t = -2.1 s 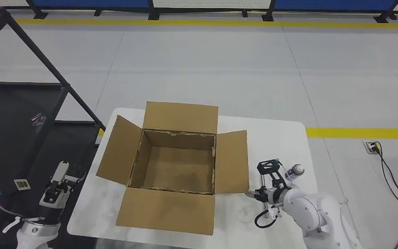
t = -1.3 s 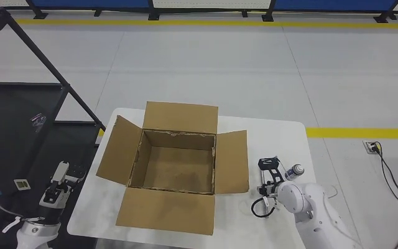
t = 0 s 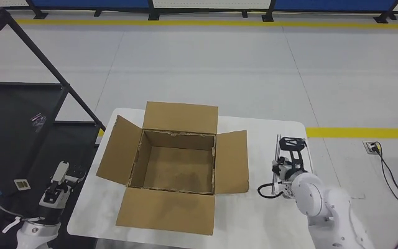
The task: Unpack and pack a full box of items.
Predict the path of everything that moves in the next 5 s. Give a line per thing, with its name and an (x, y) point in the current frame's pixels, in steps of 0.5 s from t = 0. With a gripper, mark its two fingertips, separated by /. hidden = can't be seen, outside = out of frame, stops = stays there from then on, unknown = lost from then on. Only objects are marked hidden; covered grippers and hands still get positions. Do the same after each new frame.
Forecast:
metal rod with black band: (275, 164) (230, 160) (184, 156) hidden hidden hidden hidden (180, 170) (180, 170) hidden (180, 170)
robot's right gripper: (274, 162)/(275, 162) (246, 132)/(247, 132) (180, 142)/(180, 141) (175, 163)/(176, 162) (173, 165)/(174, 164) (174, 165)/(174, 164) (177, 165)/(178, 165) (174, 172)/(180, 162) (164, 162)/(172, 150) (153, 154)/(165, 141) (158, 158)/(187, 134)

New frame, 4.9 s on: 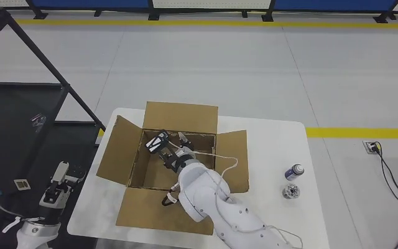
round silver metal part: (291, 191) (291, 191) (291, 191) hidden hidden (291, 191) (291, 191) (291, 186) (281, 167) (223, 151) (187, 154)
robot's right gripper: (159, 155)/(184, 134) (162, 156)/(195, 131) (188, 154)/(227, 136) (191, 155)/(230, 136) (253, 164)/(296, 158) (283, 187)/(320, 195) (275, 188)/(308, 196) (285, 185)/(295, 187) (279, 168)/(290, 167) (214, 146)/(225, 141) (176, 156)/(185, 151)

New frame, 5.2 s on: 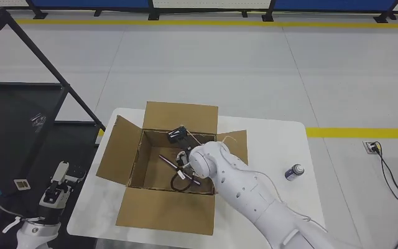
blue spray can: (294, 172) (294, 172) (294, 172) (294, 172) (294, 172) (288, 168) (255, 145) (227, 146) (202, 162) (196, 168) (196, 169)
robot's left gripper: (78, 167)/(63, 164) (78, 167)/(63, 164) (78, 167)/(63, 164) (78, 167)/(63, 164) (78, 167)/(63, 164) (78, 167)/(63, 164) (78, 167)/(63, 164) (78, 167)/(63, 164) (78, 167)/(63, 164) (78, 167)/(63, 164) (70, 165)/(64, 160)
robot's right gripper: (178, 160)/(187, 155) (170, 166)/(196, 152) (164, 154)/(196, 134) (262, 148)/(304, 148) (282, 169)/(316, 177) (287, 166)/(302, 170) (272, 138)/(282, 138) (194, 156)/(202, 150) (193, 165)/(200, 159) (186, 169)/(203, 156) (176, 161)/(208, 141)

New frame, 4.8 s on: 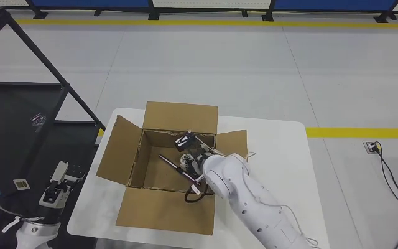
cardboard box: (175, 166) (175, 166) (176, 166) (177, 167) (174, 167) (173, 167) (173, 167) (173, 167) (173, 164) (174, 156) (174, 161)
robot's left gripper: (77, 167)/(63, 163) (92, 163)/(94, 160) (120, 163)/(126, 165) (143, 170)/(153, 171) (144, 168)/(155, 164) (137, 164)/(146, 156) (112, 163)/(116, 156) (118, 208)/(119, 214) (126, 208)/(115, 212) (125, 185)/(110, 182) (125, 169)/(114, 163)
robot's right gripper: (179, 168)/(206, 148) (183, 149)/(219, 133) (227, 137)/(257, 139) (228, 147)/(248, 152) (202, 142)/(214, 144) (182, 145)/(202, 146) (184, 134)/(204, 133) (207, 107)/(227, 115) (210, 107)/(228, 120) (209, 106)/(218, 120) (214, 108)/(217, 116)

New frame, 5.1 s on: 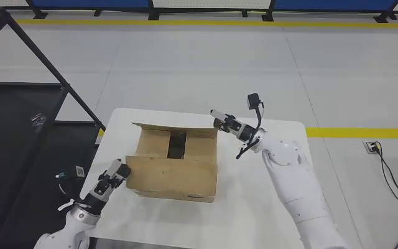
clear tape strip: (127, 163) (127, 163) (127, 163) (127, 163) (127, 163) (127, 163) (125, 161) (119, 156) (112, 149) (111, 142) (119, 138)
robot's left gripper: (125, 167)/(118, 161) (134, 162)/(135, 156) (135, 158)/(140, 151) (112, 151)/(108, 141) (92, 156)/(86, 143) (114, 182)/(112, 164) (123, 167)/(111, 146) (109, 153)/(89, 135) (91, 138)/(66, 123) (91, 125)/(64, 112) (113, 123)/(95, 114)
robot's right gripper: (212, 111)/(216, 119) (198, 125)/(209, 138) (186, 136)/(199, 149) (185, 144)/(197, 156) stops

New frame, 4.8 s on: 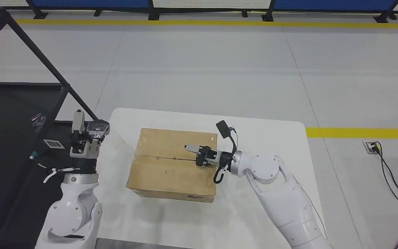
clear tape strip: (113, 138) (129, 138) (142, 140) (152, 145) (162, 150) (169, 153) (174, 154) (176, 155) stops
robot's left gripper: (102, 123)/(78, 112) (131, 123)/(120, 115) (145, 125)/(144, 117) (165, 131)/(172, 127) (183, 139)/(197, 138) (197, 142)/(213, 140) (206, 143)/(224, 140) (212, 141)/(230, 139) (217, 140)/(235, 138) (197, 126)/(209, 131) (190, 124)/(202, 130)
robot's right gripper: (186, 146)/(199, 158) (194, 144)/(203, 155) (204, 147)/(211, 157) (219, 149)/(222, 160) (233, 151)/(232, 162) (243, 153)/(239, 164) (246, 154)/(242, 166) (249, 156)/(244, 167) (251, 157)/(245, 168) (252, 155)/(246, 164) (246, 149)/(244, 157)

